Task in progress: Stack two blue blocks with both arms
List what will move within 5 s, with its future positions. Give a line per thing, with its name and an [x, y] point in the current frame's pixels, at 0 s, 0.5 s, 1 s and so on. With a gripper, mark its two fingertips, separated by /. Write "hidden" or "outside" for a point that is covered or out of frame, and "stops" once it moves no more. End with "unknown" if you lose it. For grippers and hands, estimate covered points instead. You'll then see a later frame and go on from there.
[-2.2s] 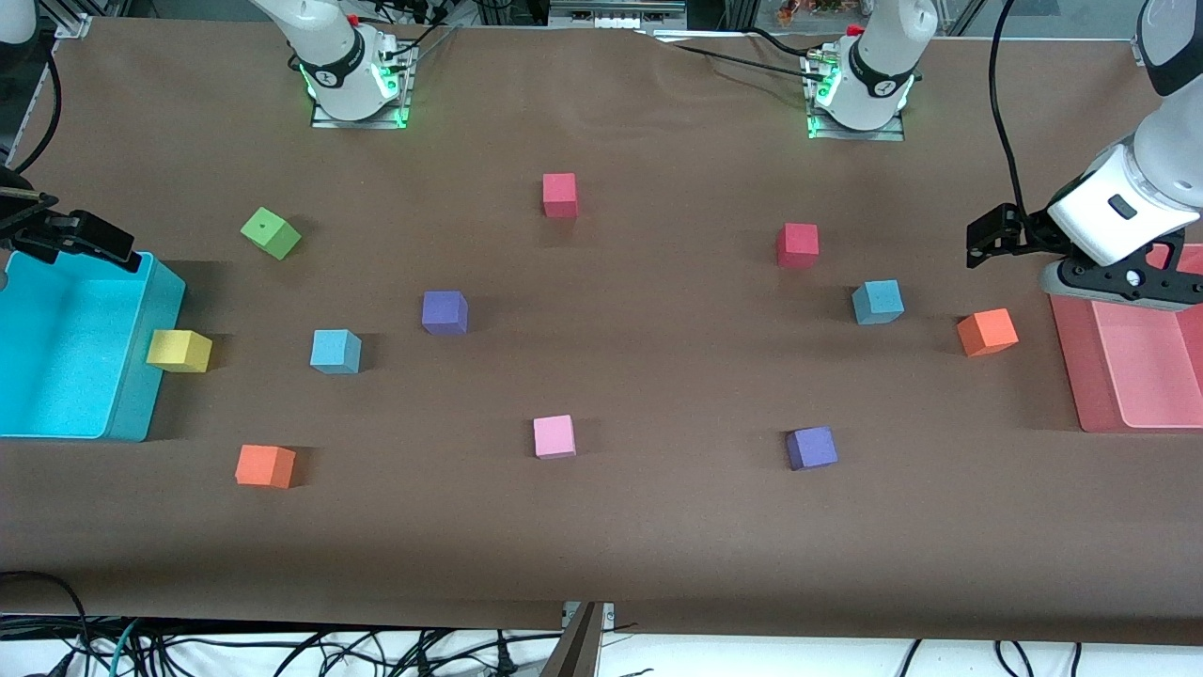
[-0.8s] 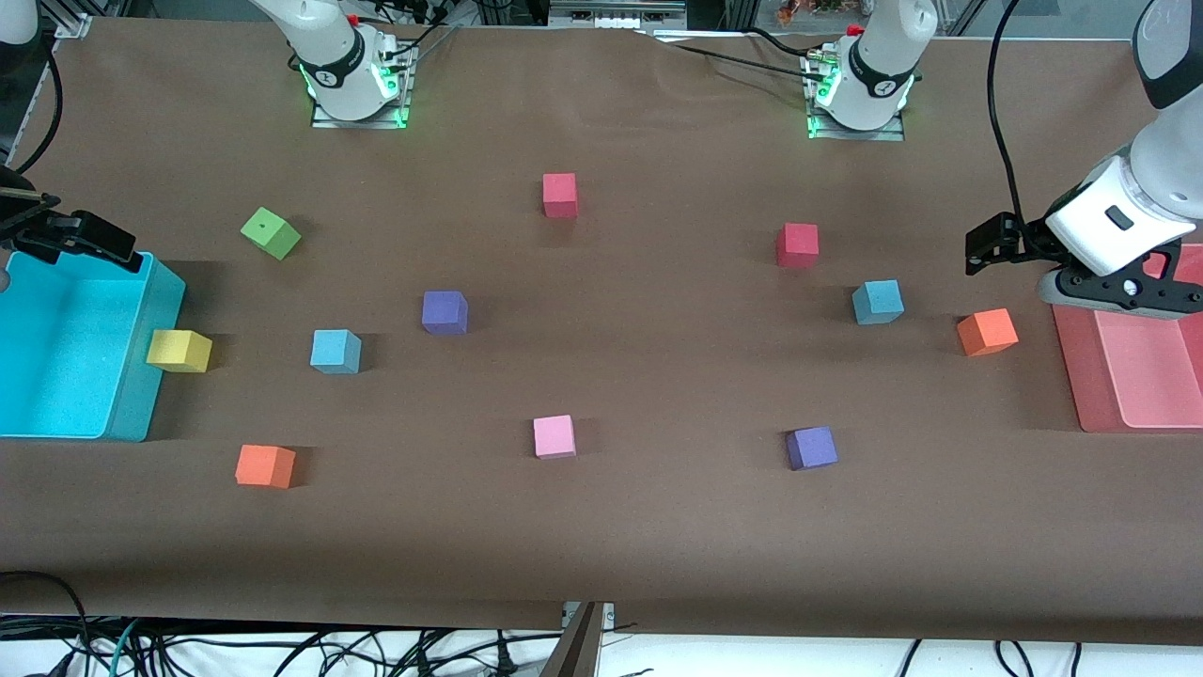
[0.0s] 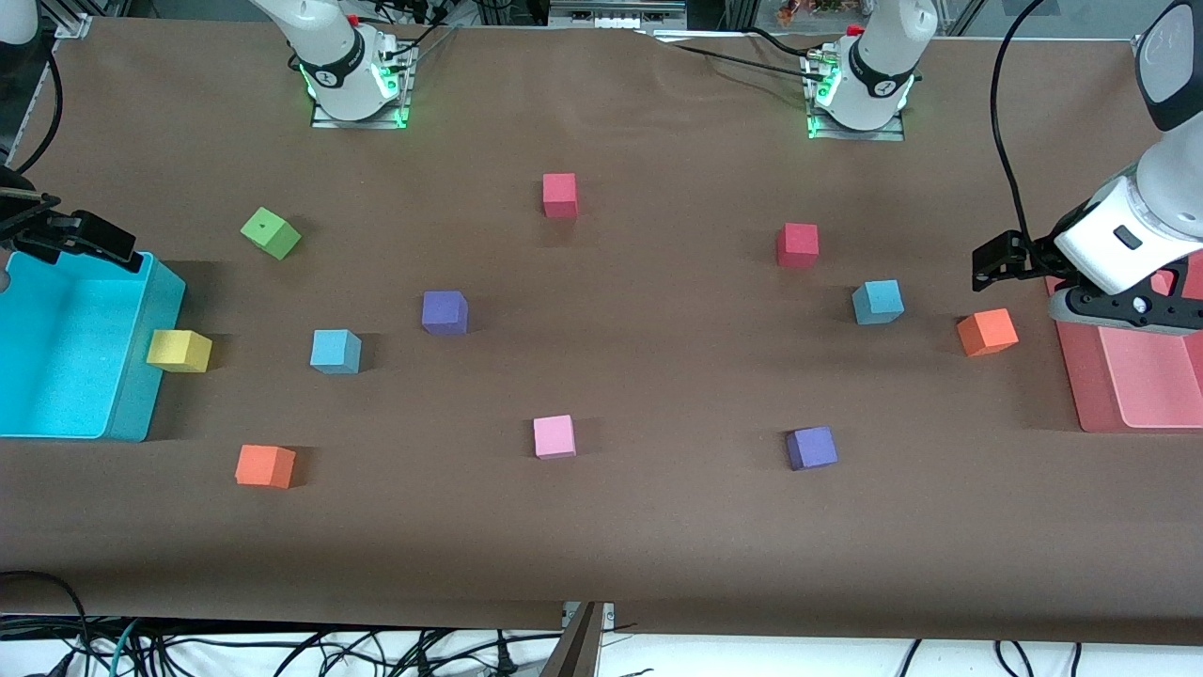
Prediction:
robot's right gripper: [62, 257]/[136, 266] [62, 257]/[136, 266] [62, 257]/[136, 266] [79, 261]/[153, 268] [144, 289]/[212, 292] [224, 331]/[285, 338] [282, 352]/[335, 364] [297, 344]/[346, 355] stops

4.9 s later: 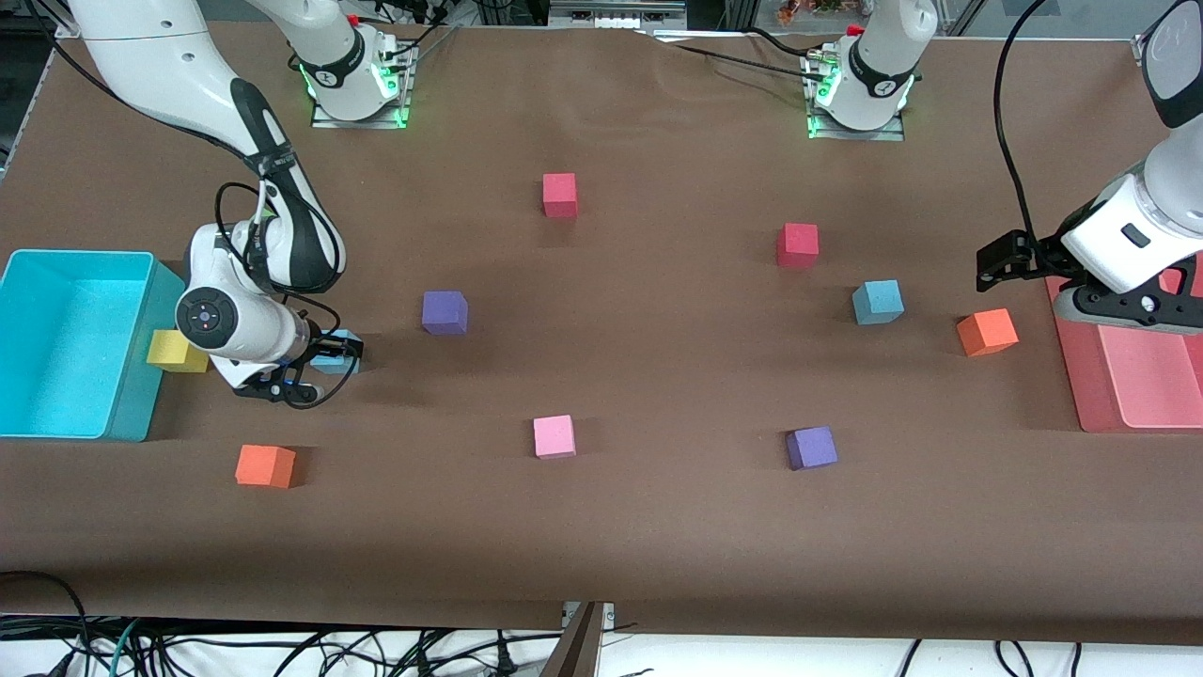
light blue block: [335, 352] [342, 351] [350, 350] [370, 349] [469, 341] [549, 335] [591, 324] [613, 311] stops
robot's right gripper: [303, 346]/[351, 352] [314, 347]/[348, 350] [320, 349]/[348, 350] [347, 342]/[378, 342] [456, 325]/[487, 324] [532, 322]/[562, 322] [575, 316]/[603, 315] [595, 305]/[621, 304] [592, 305]/[628, 305] [589, 309]/[637, 309] [565, 312]/[616, 312]

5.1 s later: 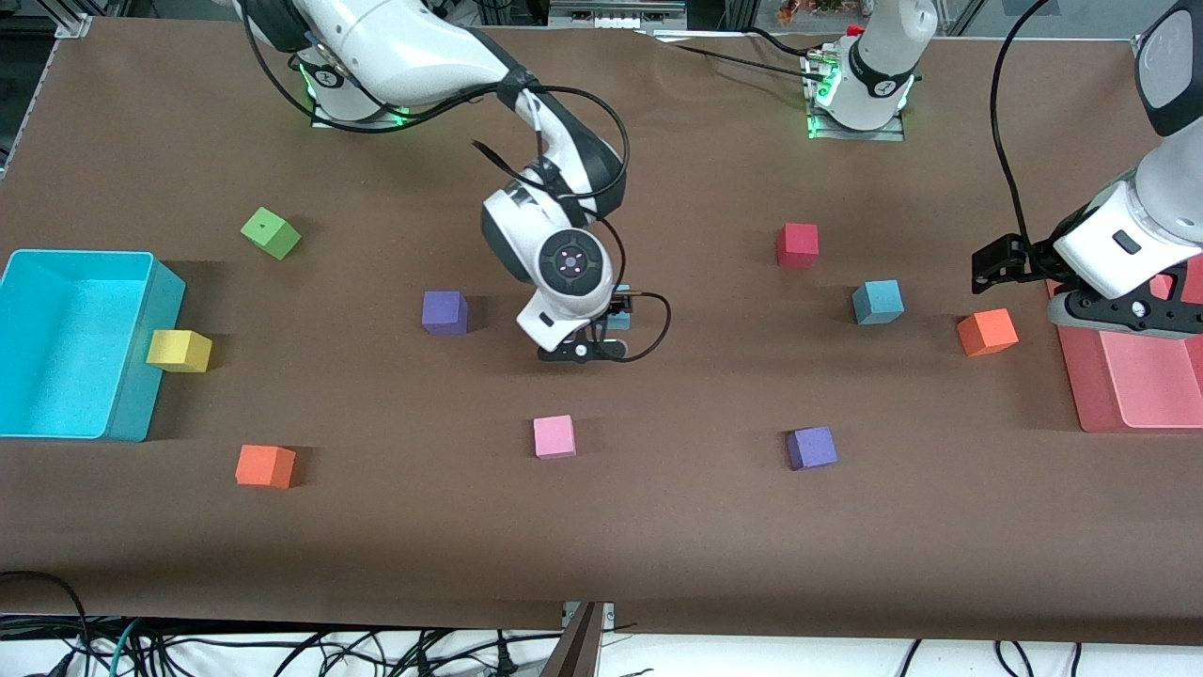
light blue block: [878, 301] [878, 301] [878, 301] [878, 301] [878, 301] [878, 301] [878, 301] [871, 303] [814, 289] [682, 267] [624, 276]
robot's left gripper: [977, 286]/[1052, 296] [962, 291]/[1036, 301] [936, 301]/[1005, 312] [911, 342]/[971, 349] [877, 338]/[926, 339] [863, 318]/[910, 318] [857, 304]/[900, 303] [868, 313]/[897, 314] [790, 281]/[823, 285] [662, 248]/[695, 248] [614, 272]/[645, 269]
robot's right gripper: [558, 312]/[611, 311] [540, 329]/[590, 310] [557, 335]/[593, 293] [554, 348]/[573, 300] [564, 348]/[576, 300] [563, 345]/[573, 296] [559, 336]/[563, 287] [572, 333]/[575, 284] stops

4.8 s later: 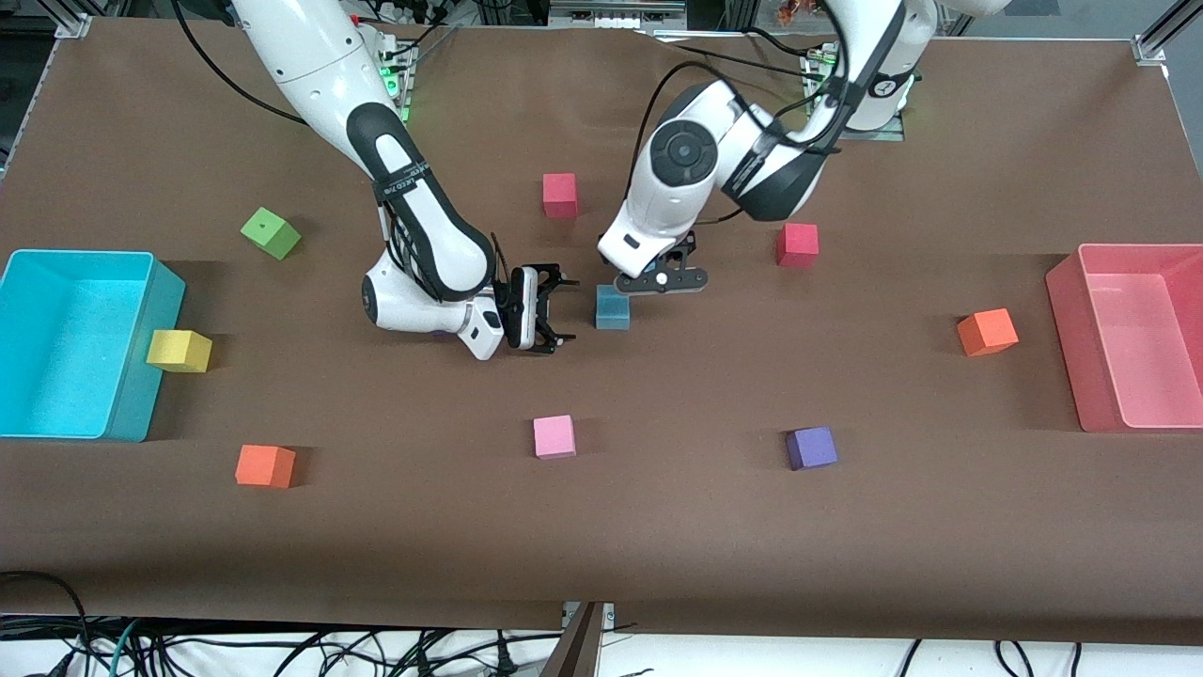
robot's left gripper: [621, 263]/[653, 261] [600, 288]/[631, 284] [592, 294]/[622, 290] [594, 296]/[624, 293] [596, 298]/[626, 294] [597, 297]/[625, 294] [589, 298]/[636, 293] [592, 307]/[644, 300] [607, 266]/[664, 258] [802, 215]/[869, 212] [951, 215]/[1016, 213]
robot's right gripper: [572, 334]/[575, 286] [572, 334]/[576, 286] [573, 334]/[576, 286] [573, 334]/[576, 286] [573, 334]/[576, 286] [573, 334]/[576, 286] [573, 334]/[576, 286] [573, 334]/[576, 286] [572, 335]/[575, 286] [561, 327]/[560, 278] [484, 300]/[474, 248]

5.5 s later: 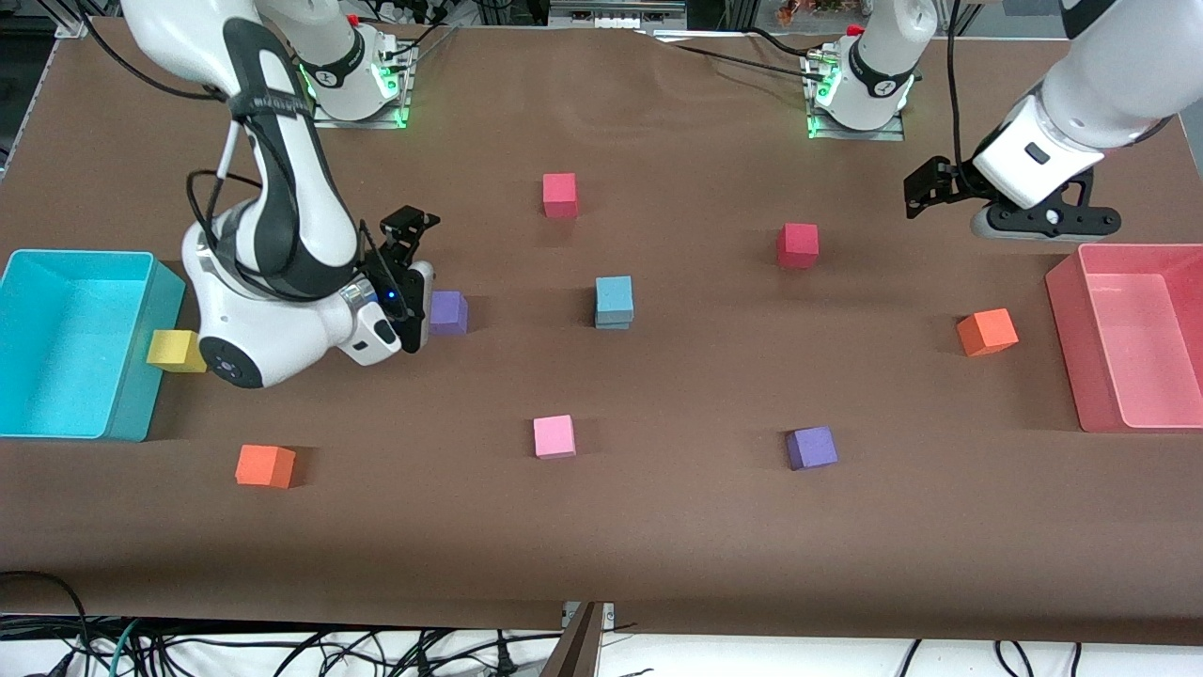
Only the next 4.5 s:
robot's left gripper: [910, 211]/[980, 214] [914, 225]/[989, 227] [957, 234]/[1033, 230] [953, 233]/[1028, 229] [955, 234]/[1031, 232] [952, 236]/[1028, 236] [943, 237]/[1019, 241] [960, 249]/[1035, 258] [970, 251]/[1048, 260] [1009, 259]/[1087, 264]
robot's right gripper: [428, 271]/[433, 219] [384, 237]/[426, 199] [311, 272]/[374, 263] [137, 253]/[208, 257] [60, 229]/[134, 239] [59, 232]/[134, 240] [71, 239]/[146, 245] stops

